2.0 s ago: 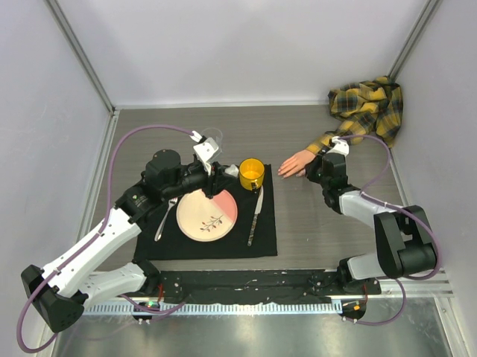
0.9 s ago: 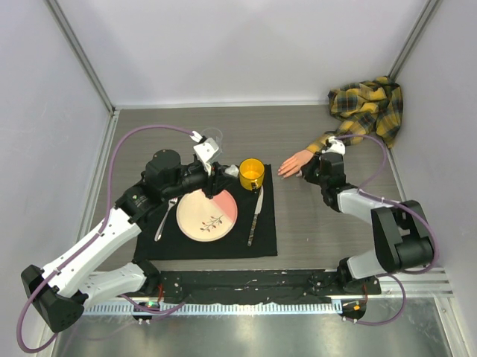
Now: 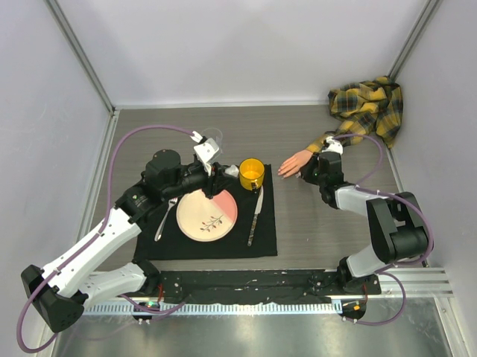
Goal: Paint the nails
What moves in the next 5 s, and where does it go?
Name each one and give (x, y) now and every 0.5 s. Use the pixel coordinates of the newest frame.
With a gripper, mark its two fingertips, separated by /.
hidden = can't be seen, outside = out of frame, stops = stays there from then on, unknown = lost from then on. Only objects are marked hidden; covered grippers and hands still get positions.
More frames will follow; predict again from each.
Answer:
clear nail polish bottle: (232, 171) (232, 171) (232, 171) (233, 172) (231, 182) (221, 196) (222, 198) stops
white nail polish brush cap: (298, 175) (301, 174) (300, 173) (304, 173) (288, 175) (249, 190) (226, 196) hidden hidden hidden hidden
robot's left gripper: (233, 173)/(236, 178) (233, 173)/(236, 178) (233, 173)/(236, 178) (233, 174)/(237, 178) (232, 183)/(235, 189) (223, 195)/(226, 201) (225, 197)/(228, 202) stops
robot's right gripper: (303, 169)/(306, 170) (309, 168)/(312, 169) (306, 169)/(309, 170) (311, 168)/(314, 169) (290, 169)/(293, 169) (251, 181)/(254, 179) (226, 192)/(229, 190) (227, 186)/(231, 184) stops

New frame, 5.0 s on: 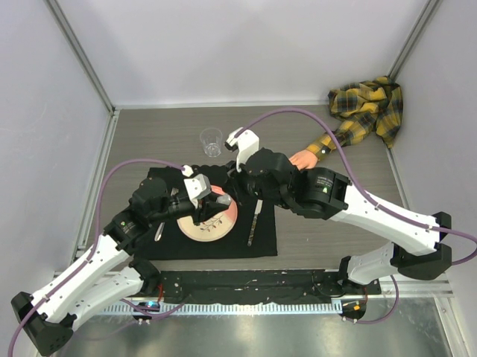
clear nail polish bottle: (224, 200) (223, 201) (221, 203) (220, 204) (229, 212) (231, 212) (231, 217) (230, 222) (231, 220) (224, 193) (226, 186)
white nail polish brush cap: hidden hidden hidden hidden (235, 210) (233, 205) (232, 208) (231, 213) (229, 209) (225, 184) (226, 178)
robot's left gripper: (226, 200)/(228, 206) (226, 200)/(228, 206) (224, 201)/(226, 207) (224, 201)/(226, 207) (233, 211)/(234, 217) (235, 214)/(235, 220) (236, 219)/(235, 226) (236, 224)/(234, 231) (236, 222)/(234, 229) (229, 192)/(231, 197) (228, 186)/(231, 191)
robot's right gripper: (226, 186)/(229, 184) (224, 189)/(227, 186) (222, 194)/(225, 191) (219, 198)/(229, 192) (232, 198)/(247, 181) (235, 225)/(237, 208) (232, 218)/(232, 202) (231, 220)/(229, 208) (227, 217)/(227, 216) (219, 190)/(221, 188) (218, 183)/(230, 178)

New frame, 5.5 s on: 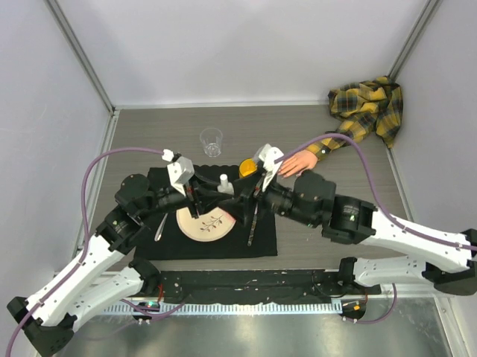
clear nail polish bottle: (225, 188) (226, 207) (226, 212) (223, 194) (220, 183) (221, 190) (224, 205) (225, 210) (221, 199) (220, 193) (224, 199)
white nail polish brush cap: (224, 179) (225, 197) (225, 201) (222, 184) (219, 173) (220, 181) (222, 194) (222, 199) (219, 189) (219, 184) (223, 190)
robot's left gripper: (229, 189)/(231, 195) (232, 214)/(231, 221) (232, 217)/(231, 224) (231, 204)/(231, 210) (226, 188)/(229, 193) (222, 190)/(225, 195) (230, 208)/(230, 215) (231, 212)/(231, 219) (227, 193)/(228, 199) (223, 187)/(226, 192) (229, 203)/(230, 209)
robot's right gripper: (219, 202)/(234, 182) (232, 212)/(232, 194) (224, 210)/(222, 201) (223, 199)/(223, 194) (219, 183)/(224, 181) (227, 196)/(244, 176) (221, 209)/(222, 194) (222, 203)/(221, 198) (217, 188)/(217, 186) (214, 185)/(226, 176) (217, 206)/(222, 187)

